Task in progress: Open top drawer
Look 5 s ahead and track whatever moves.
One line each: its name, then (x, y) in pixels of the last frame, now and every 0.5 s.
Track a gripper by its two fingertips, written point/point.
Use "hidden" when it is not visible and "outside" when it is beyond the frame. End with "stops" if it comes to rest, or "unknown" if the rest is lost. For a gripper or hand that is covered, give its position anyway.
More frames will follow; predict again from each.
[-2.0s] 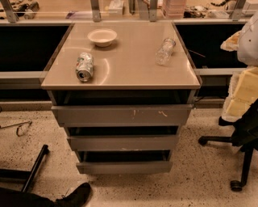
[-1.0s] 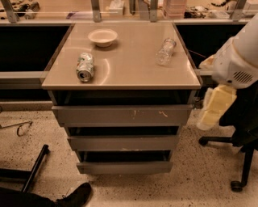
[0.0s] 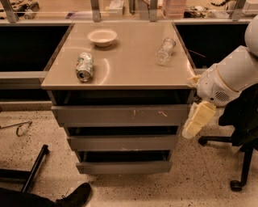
robot gripper with yellow fingers: (188, 80)/(185, 136) (172, 94)/(177, 145) (165, 98)/(173, 147) (162, 97)/(169, 145) (160, 94)/(164, 142) (157, 92)/(158, 140) (152, 95)/(150, 141) (149, 98)/(147, 142) (146, 99)/(145, 141) (144, 99)/(144, 140) (144, 100)/(144, 141)

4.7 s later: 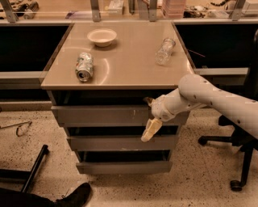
grey top drawer: (122, 109) (122, 110) (122, 111) (122, 112) (122, 113) (121, 116) (121, 119) (121, 120) (121, 123) stops
robot gripper with yellow fingers: (144, 99)/(143, 140) (144, 101)/(144, 142) (144, 103)/(146, 145) (145, 105)/(148, 147) (145, 107)/(148, 149) (146, 113)/(148, 156) (146, 117)/(149, 163) (147, 120)/(150, 166) (155, 126)/(156, 179) (154, 125)/(156, 176) (149, 122)/(150, 172)

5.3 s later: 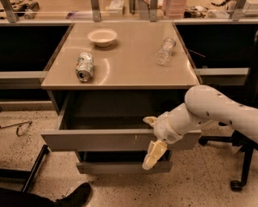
grey top drawer: (121, 123) (121, 123) (121, 125) (121, 126) (121, 129) (121, 129) (121, 131) (121, 132) (121, 134) (121, 135) (121, 137)
robot gripper with yellow fingers: (144, 120)/(145, 168) (143, 125)/(145, 173) (143, 129)/(146, 178) (143, 131)/(148, 180) (144, 135)/(149, 185) (144, 135)/(148, 186) (145, 140)/(151, 191) (146, 141)/(152, 193) (150, 146)/(155, 200) (149, 148)/(155, 205) (148, 151)/(154, 205)

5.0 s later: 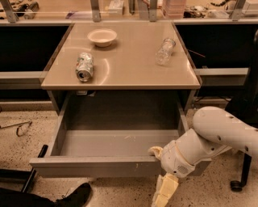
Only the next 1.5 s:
robot gripper with yellow fingers: (148, 151)/(154, 205) (148, 154)/(155, 205) (147, 157)/(156, 205) (147, 159)/(156, 205)

